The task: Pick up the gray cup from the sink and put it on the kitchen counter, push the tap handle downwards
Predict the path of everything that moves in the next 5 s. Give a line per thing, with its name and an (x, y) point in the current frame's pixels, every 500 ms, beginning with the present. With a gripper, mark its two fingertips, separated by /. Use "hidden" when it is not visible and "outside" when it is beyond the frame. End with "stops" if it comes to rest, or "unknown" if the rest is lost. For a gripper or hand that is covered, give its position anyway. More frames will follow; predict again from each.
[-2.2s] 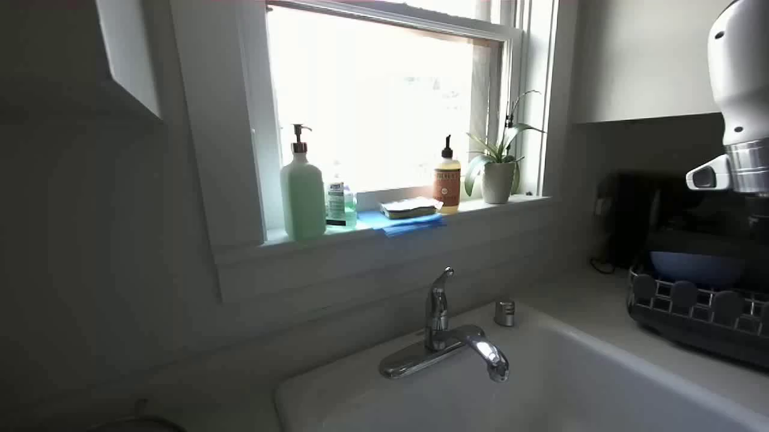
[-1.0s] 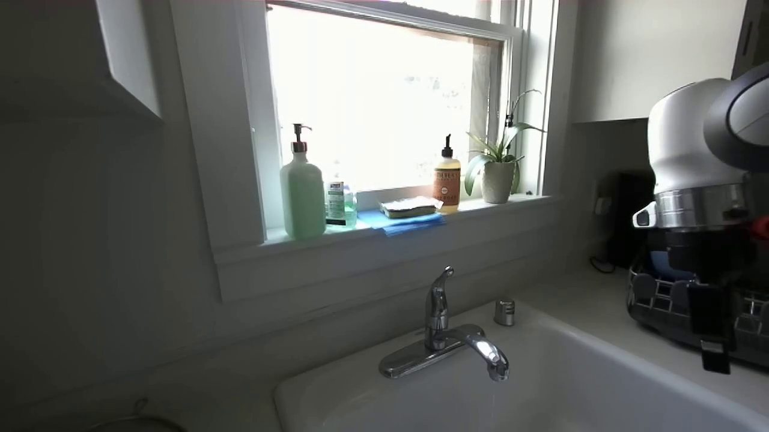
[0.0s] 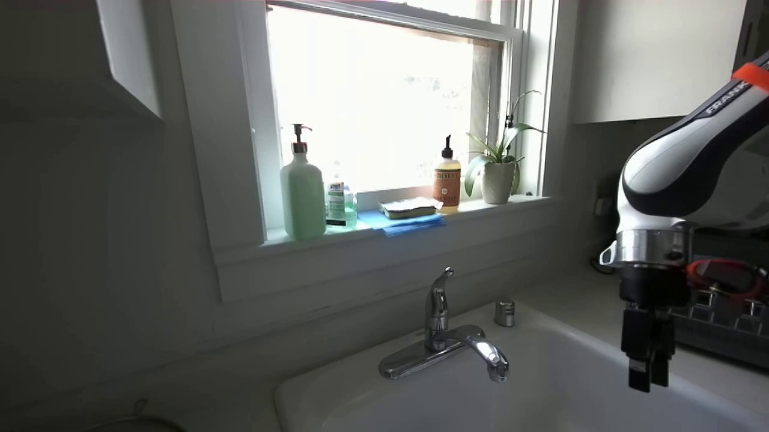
gray-green cup: hidden hidden hidden hidden hidden hidden hidden hidden (515, 423) (547, 384) (571, 318)
gripper: (662, 385)/(644, 391) (611, 431)/outside outside outside outside outside outside outside (523, 415)/(523, 416) (559, 368)/(558, 369) (583, 298)/(582, 298)

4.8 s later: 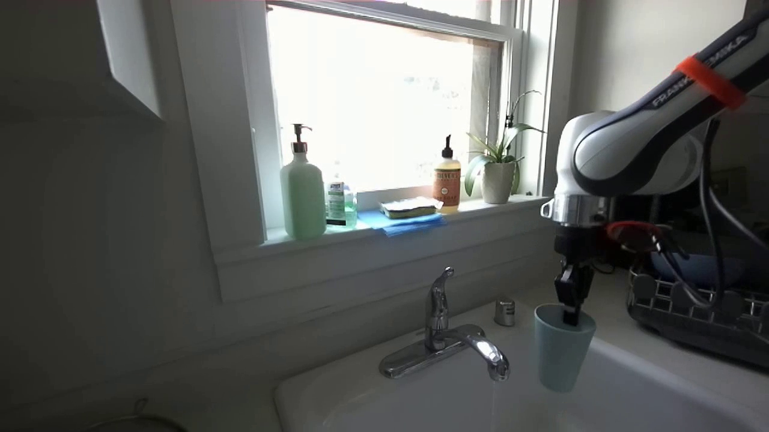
gray-green cup: (562, 347) (578, 298) (579, 287) (576, 272) (578, 271) (575, 279) (572, 286) stops
gripper: (572, 326)/(572, 327) (595, 275)/(594, 275) (593, 276)/(592, 276) (593, 249)/(592, 250) (598, 254)/(597, 254) (593, 268)/(592, 268) (589, 277)/(588, 277) (593, 267)/(576, 267) (598, 242)/(568, 243) (602, 230)/(573, 229) (590, 254)/(563, 255)

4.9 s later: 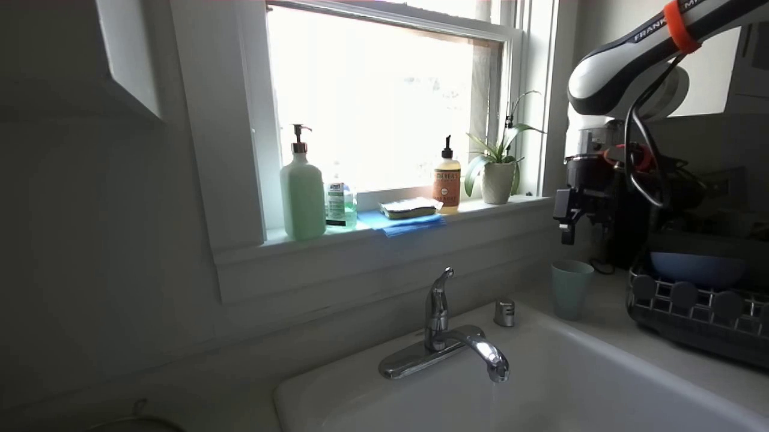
gripper: (598, 246)/(570, 246) (550, 274)/(534, 275) (481, 273)/(479, 274) (447, 265)/(446, 265) (439, 273)/(439, 273) (444, 281)/(444, 281) (444, 281)/(444, 281) (454, 274)/(449, 276) (503, 240)/(488, 241) (555, 217)/(536, 215) (594, 212)/(578, 208)

